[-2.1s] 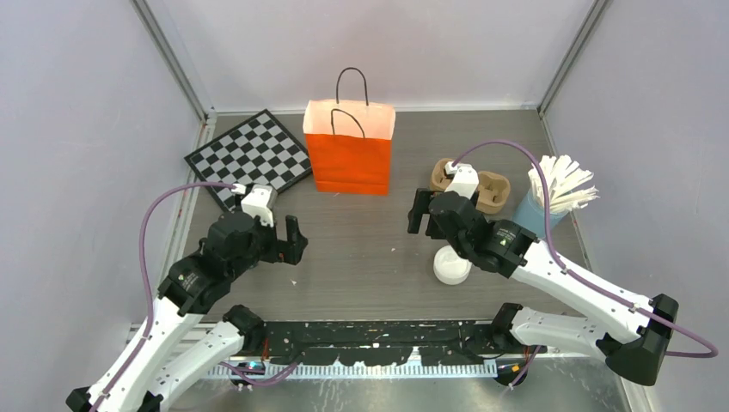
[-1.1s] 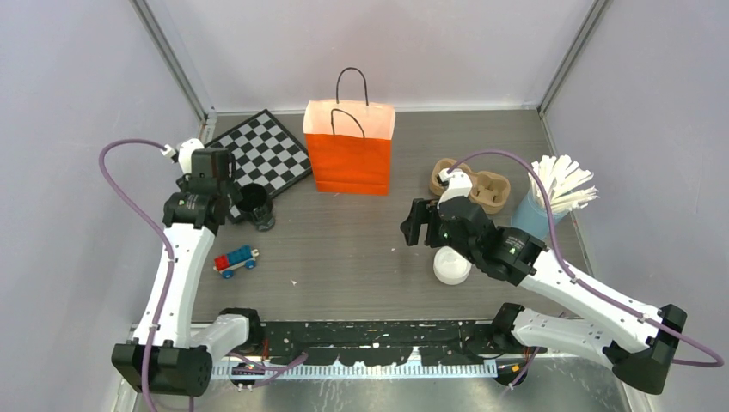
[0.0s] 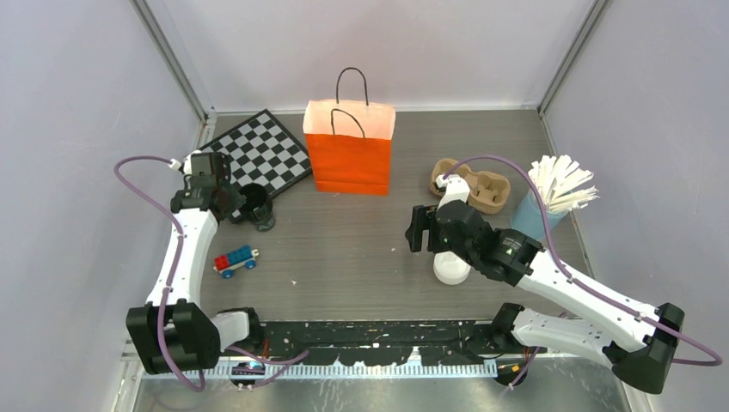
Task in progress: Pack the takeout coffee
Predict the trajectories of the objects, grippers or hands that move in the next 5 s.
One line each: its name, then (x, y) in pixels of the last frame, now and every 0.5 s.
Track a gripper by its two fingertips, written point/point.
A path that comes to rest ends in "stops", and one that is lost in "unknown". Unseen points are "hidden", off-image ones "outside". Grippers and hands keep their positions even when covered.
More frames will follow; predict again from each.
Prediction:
dark translucent coffee cup: (256, 204) (256, 204) (258, 203) (262, 202) (266, 199) (271, 202) stops
robot's left gripper: (230, 208)/(236, 203) (231, 206)/(235, 203) (235, 205)/(237, 204) (242, 201)/(243, 201) (244, 196)/(246, 195) (250, 200)/(251, 200) (249, 199)/(251, 198) (251, 198)/(252, 198) (247, 191)/(251, 189) (252, 193)/(256, 191) (252, 194)/(256, 192)

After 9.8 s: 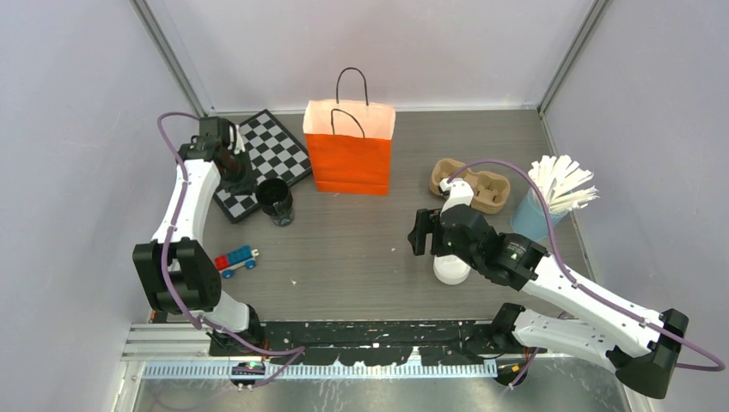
robot's right gripper: (410, 237)/(439, 232) (411, 237)/(440, 233) (411, 237)/(440, 233) (411, 237)/(440, 233) (399, 229)/(427, 225) (344, 187)/(369, 187) (303, 183)/(323, 183) (296, 182)/(311, 182) (298, 182)/(312, 181) (294, 183)/(310, 182) (288, 188)/(303, 186)

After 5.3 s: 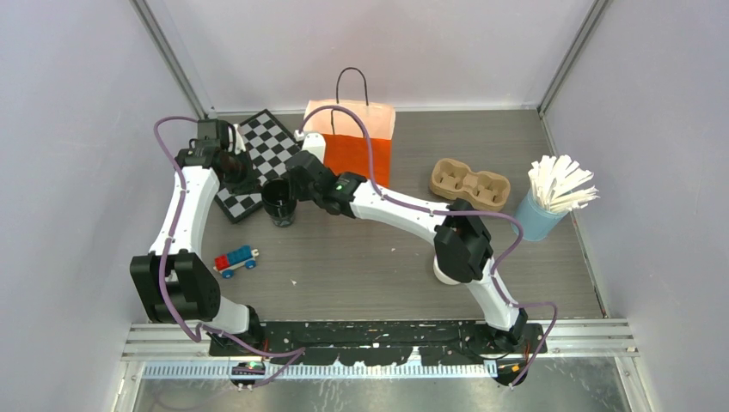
dark translucent coffee cup: (279, 200) (280, 199) (280, 197) (279, 195) (278, 191) (279, 180) (322, 200) (353, 228) (362, 246) (369, 250) (369, 250)
robot's left gripper: (261, 190)/(262, 190) (262, 191)/(263, 191) (263, 189)/(263, 189) (260, 187)/(260, 186) (258, 183)/(259, 182) (228, 168)/(258, 156) (255, 190)/(284, 182) (296, 225)/(320, 225) (302, 229)/(326, 235) (293, 229)/(320, 234) (291, 231)/(318, 237)
robot's right gripper: (291, 187)/(302, 185) (295, 189)/(299, 188) (297, 184)/(297, 184) (293, 180)/(295, 179) (292, 177)/(293, 177) (287, 158)/(287, 158) (340, 181)/(340, 180) (380, 233)/(380, 233) (381, 242)/(382, 242) (387, 239)/(401, 238) (429, 253)/(443, 253)

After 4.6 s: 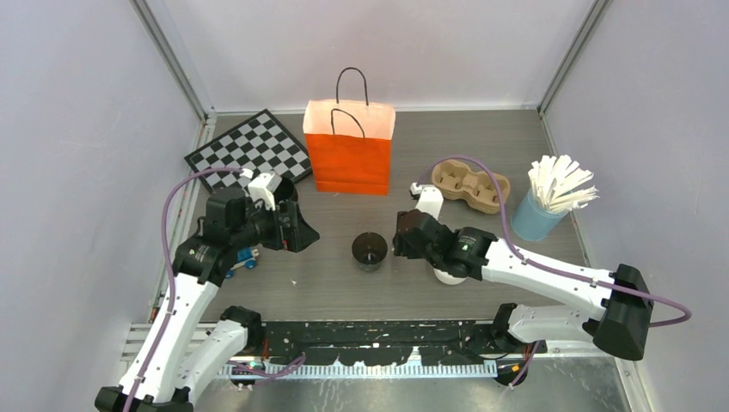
robot's right gripper: (396, 241)/(411, 240) (431, 252)/(443, 252) (436, 253)/(442, 254) (434, 253)/(437, 253) stops

